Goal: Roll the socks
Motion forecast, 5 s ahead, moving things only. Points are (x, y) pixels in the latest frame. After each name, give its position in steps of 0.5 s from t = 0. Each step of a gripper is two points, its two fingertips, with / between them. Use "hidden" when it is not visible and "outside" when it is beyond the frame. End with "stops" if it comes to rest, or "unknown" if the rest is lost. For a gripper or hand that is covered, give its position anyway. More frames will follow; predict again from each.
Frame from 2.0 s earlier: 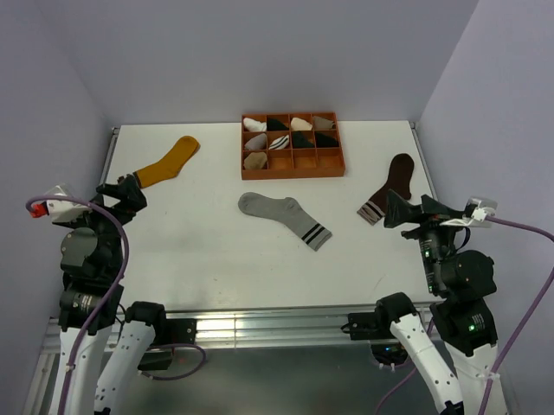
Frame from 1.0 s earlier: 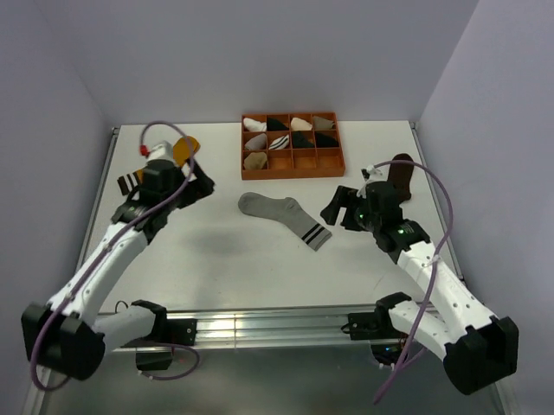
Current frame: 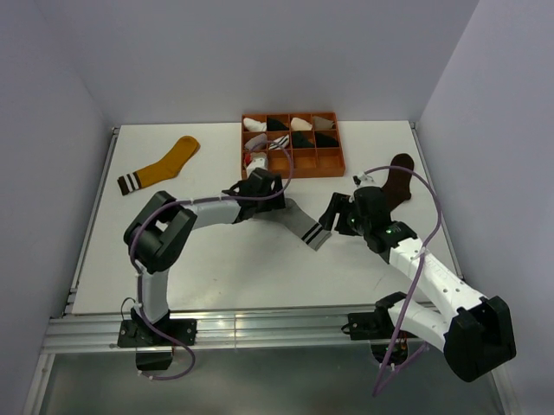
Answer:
grey sock with black stripes: (287, 217) (284, 219) (270, 217) (263, 217) (259, 217) (250, 228) (251, 230) (252, 229) (287, 226) (287, 225) (277, 222)
robot's left gripper: (260, 204)/(283, 201) (251, 209)/(275, 206) (243, 204)/(267, 202) (230, 202)/(256, 201) (195, 176)/(223, 165) (142, 185)/(171, 169) (137, 194)/(166, 178) (135, 195)/(165, 179) (137, 195)/(166, 179) stops
robot's right gripper: (320, 220)/(339, 223) (304, 237)/(318, 236) (292, 241)/(305, 241) (280, 241)/(294, 240) (284, 232)/(297, 228) (259, 266)/(271, 261) (225, 219)/(234, 212) (235, 215)/(243, 210) (295, 211)/(306, 211) (288, 225)/(299, 222) (273, 226)/(283, 220)

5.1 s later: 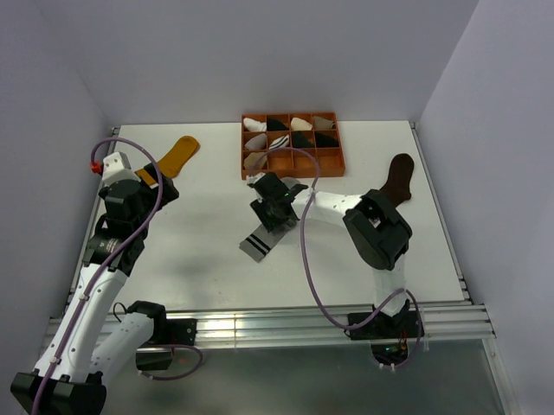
robot's left gripper: (140, 194)/(169, 179) (135, 194)/(164, 178) (132, 195)/(161, 178) (132, 195)/(161, 178) (132, 195)/(161, 178) (147, 197)/(175, 182) (197, 226)/(221, 213) (217, 240)/(238, 225) (224, 249)/(244, 234) (235, 247)/(248, 237) (243, 244)/(243, 244)
robot's right gripper: (268, 227)/(278, 220) (247, 246)/(258, 234) (250, 268)/(258, 254) (252, 271)/(258, 257) (252, 265)/(256, 258) (254, 259)/(254, 259) (257, 250)/(257, 250) (255, 256)/(255, 256) (256, 254)/(256, 254) stops

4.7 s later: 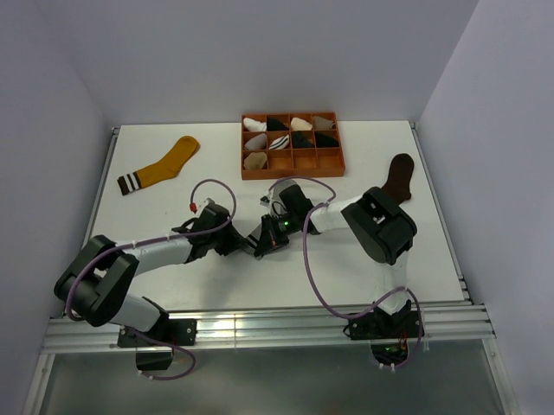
robot's left gripper: (240, 245)/(246, 241) (243, 245)/(243, 245) (242, 245)/(242, 245) (241, 247)/(241, 247) (238, 245)/(244, 240) (229, 255)/(240, 246) (236, 251)/(241, 247) (240, 246)/(244, 242) (241, 244)/(246, 240) (246, 239)/(248, 237) (248, 238)/(250, 236)
robot's right gripper: (256, 254)/(256, 254) (254, 253)/(261, 250) (250, 259)/(258, 252) (252, 257)/(253, 256) (256, 251)/(256, 251) (256, 249)/(257, 249) (257, 249)/(258, 249) (258, 249)/(258, 249) (258, 249)/(258, 249) (258, 248)/(259, 248) (264, 238)/(269, 237)

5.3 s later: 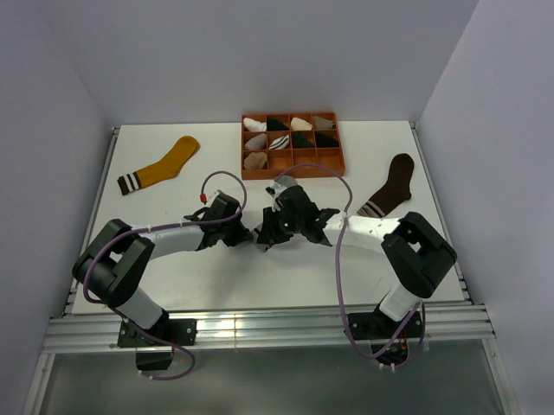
robot's right gripper: (258, 240)/(261, 239) (262, 246)/(264, 245) (257, 253)/(259, 251) (261, 255)/(264, 253) (259, 253)/(262, 251) (259, 249)/(262, 247) (257, 249)/(261, 245) (258, 248)/(262, 244) (259, 247)/(264, 243) stops

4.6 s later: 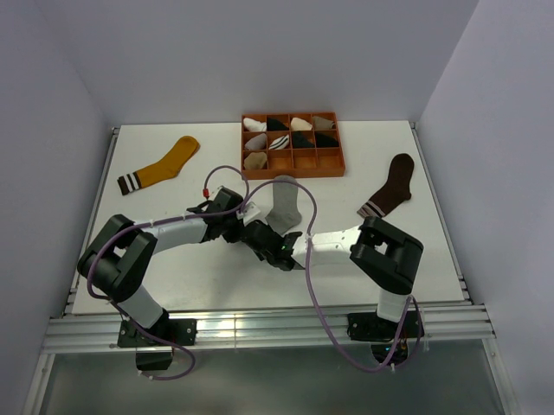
grey sock with black stripes: (279, 214) (279, 214) (278, 214) (275, 214) (269, 221) (269, 221) (271, 221) (273, 220) stops
robot's left gripper: (247, 236)/(250, 235) (247, 236)/(250, 234) (246, 235)/(249, 234) (234, 240)/(243, 234) (225, 252)/(238, 242) (232, 249)/(244, 240) (242, 246)/(245, 244) (248, 242)/(250, 241) stops
robot's right gripper: (260, 245)/(266, 240) (262, 246)/(268, 241) (266, 242)/(266, 241) (258, 249)/(258, 249) (257, 254)/(257, 254) (257, 255)/(257, 255) (258, 254)/(258, 254) (261, 249)/(269, 245) (259, 253)/(267, 247) stops

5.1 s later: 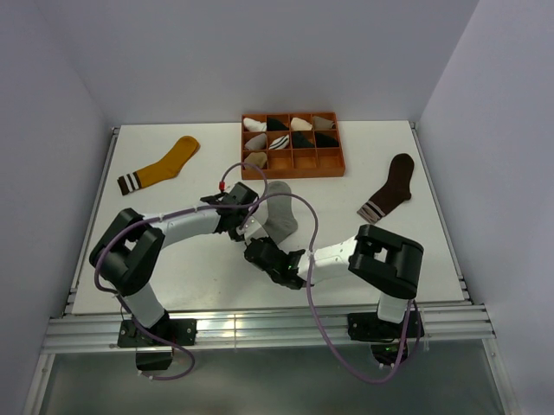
robot's left gripper: (251, 238)/(253, 238) (234, 226)/(248, 219) (239, 233)/(253, 224) (250, 236)/(261, 229) (259, 234)/(261, 232) (259, 233)/(261, 232) (255, 233)/(257, 233) (253, 234)/(255, 233) stops
robot's right gripper: (261, 247)/(261, 247) (262, 239)/(262, 239) (264, 239)/(264, 239) (267, 241)/(267, 241) (268, 241)/(268, 241) (277, 218)/(282, 219) (279, 207)/(284, 207) (272, 220)/(281, 217) (253, 244)/(262, 238) stops

